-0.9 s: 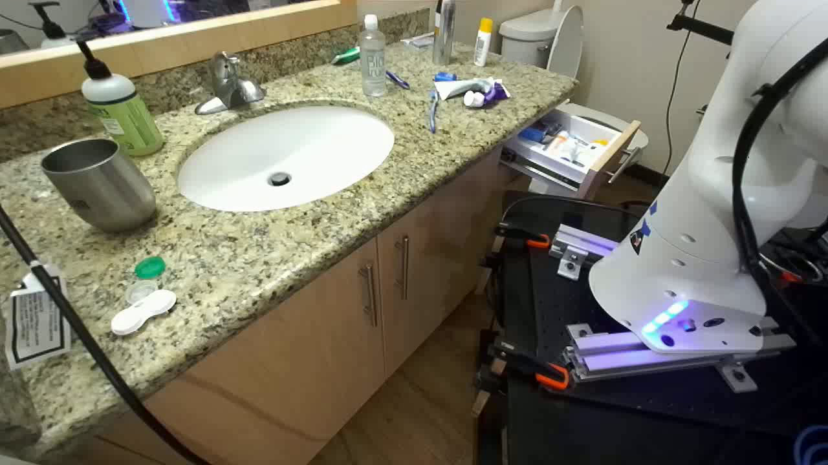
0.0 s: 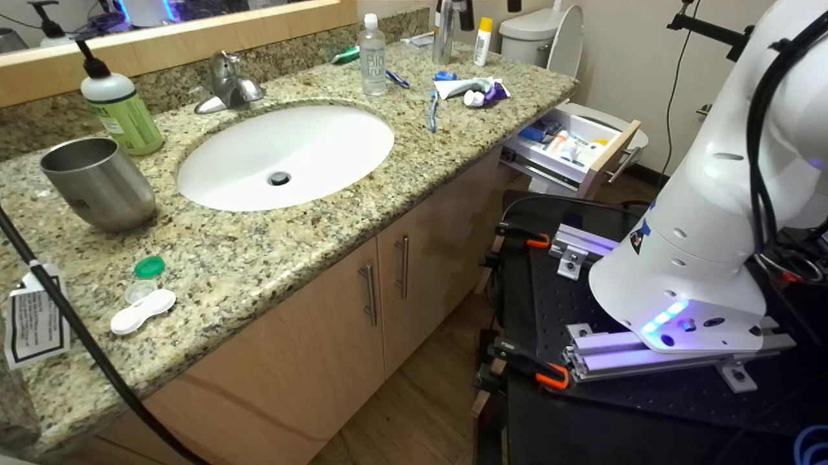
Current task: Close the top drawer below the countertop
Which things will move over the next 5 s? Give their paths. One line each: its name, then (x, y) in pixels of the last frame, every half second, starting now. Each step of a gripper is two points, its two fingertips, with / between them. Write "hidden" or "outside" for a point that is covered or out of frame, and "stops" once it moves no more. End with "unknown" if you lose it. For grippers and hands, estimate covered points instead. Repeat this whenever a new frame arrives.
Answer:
wooden drawer with metal handle: (572, 150) (572, 150) (572, 150) (572, 150) (572, 150) (572, 150) (572, 150) (569, 150) (563, 151) (536, 150) (519, 144)
gripper: (508, 11)/(466, 27) (562, 3)/(520, 19) (580, 26)/(535, 37) (648, 72)/(599, 80) (661, 111)/(610, 123) (663, 114)/(613, 127) (677, 117)/(628, 126) (700, 126)/(650, 133) (665, 154)/(623, 159) (615, 157)/(584, 146) (570, 157)/(551, 136)

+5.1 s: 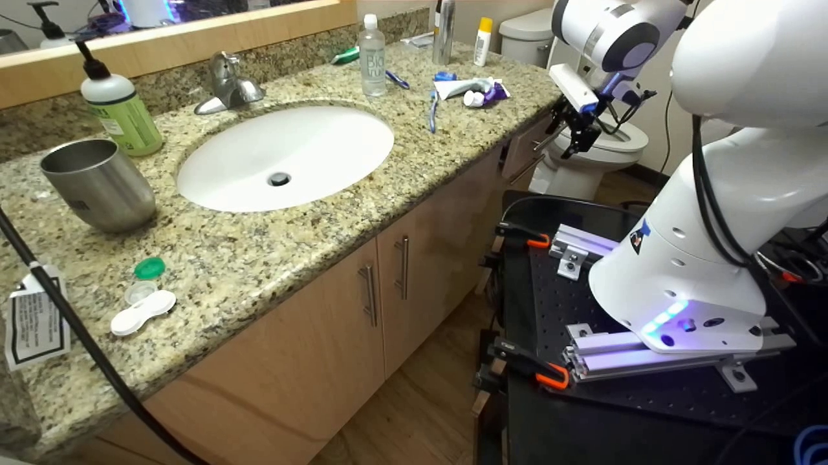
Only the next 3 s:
gripper: (566, 159)/(550, 136) (582, 165)/(556, 146) (593, 164)/(565, 144) (583, 163)/(559, 139) (631, 164)/(598, 145) (609, 164)/(579, 145) (581, 170)/(557, 148)

